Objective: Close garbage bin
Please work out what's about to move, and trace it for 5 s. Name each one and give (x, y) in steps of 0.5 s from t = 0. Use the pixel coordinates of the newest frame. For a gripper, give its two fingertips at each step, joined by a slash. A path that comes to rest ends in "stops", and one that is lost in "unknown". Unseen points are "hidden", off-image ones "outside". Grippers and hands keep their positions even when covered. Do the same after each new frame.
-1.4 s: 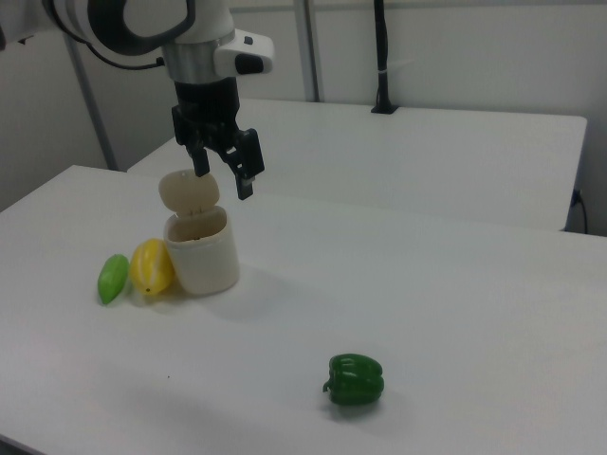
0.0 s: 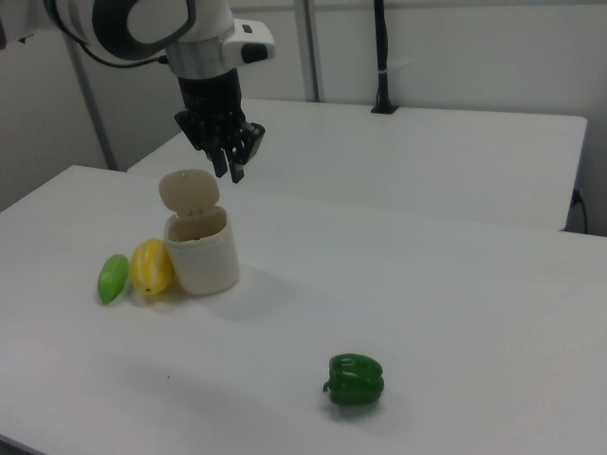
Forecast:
gripper: (240, 179)/(223, 173) (223, 169)/(222, 169) (218, 166)/(218, 166) (205, 167)/(205, 167) (202, 172)/(202, 172) (197, 176)/(197, 176) (201, 165)/(201, 165) (189, 154)/(188, 154) (185, 153)/(185, 153) (181, 170)/(180, 170) (178, 189)/(178, 189)

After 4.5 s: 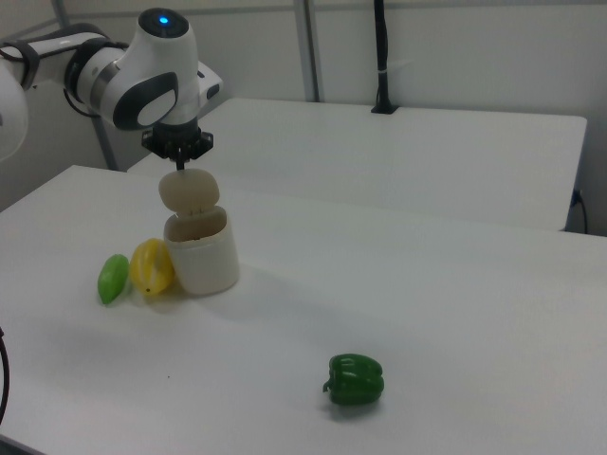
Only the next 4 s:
beige garbage bin lid: (189, 191) (190, 200) (193, 210) (195, 220) stops
gripper: (182, 168)/(181, 168) (177, 188)/(177, 188) (186, 210)/(186, 210) (190, 229)/(189, 229) (191, 232)/(190, 232) (208, 218)/(205, 218) (216, 210)/(212, 209) (234, 215)/(221, 211) (234, 205)/(189, 189)

